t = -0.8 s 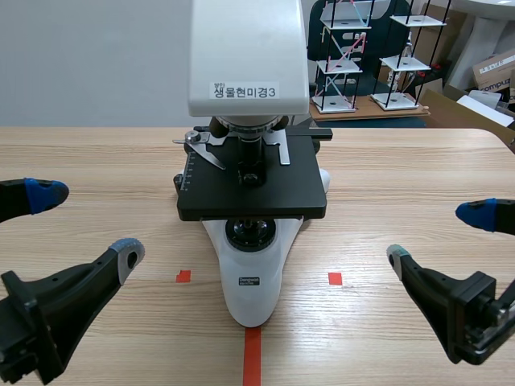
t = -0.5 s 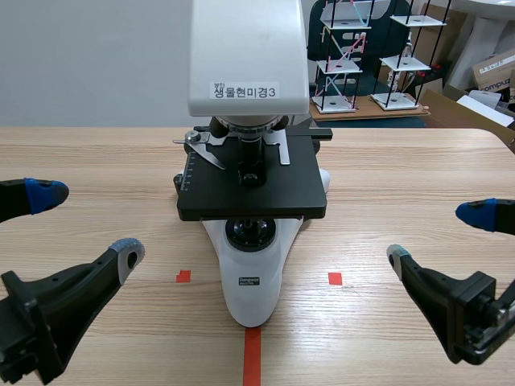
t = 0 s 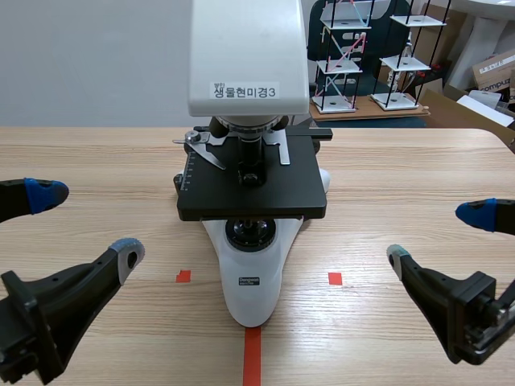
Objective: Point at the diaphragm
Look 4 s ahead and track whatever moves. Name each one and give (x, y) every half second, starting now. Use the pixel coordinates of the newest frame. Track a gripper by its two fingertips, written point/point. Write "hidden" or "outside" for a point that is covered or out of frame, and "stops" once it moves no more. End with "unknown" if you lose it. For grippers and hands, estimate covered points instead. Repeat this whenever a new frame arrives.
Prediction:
left gripper: (66, 191)/(137, 244) (118, 228)/(147, 250) (161, 249)/(166, 254) (191, 249)/(196, 253) (218, 249)/(223, 253) (232, 249)/(237, 253) (241, 248)/(245, 253) stops

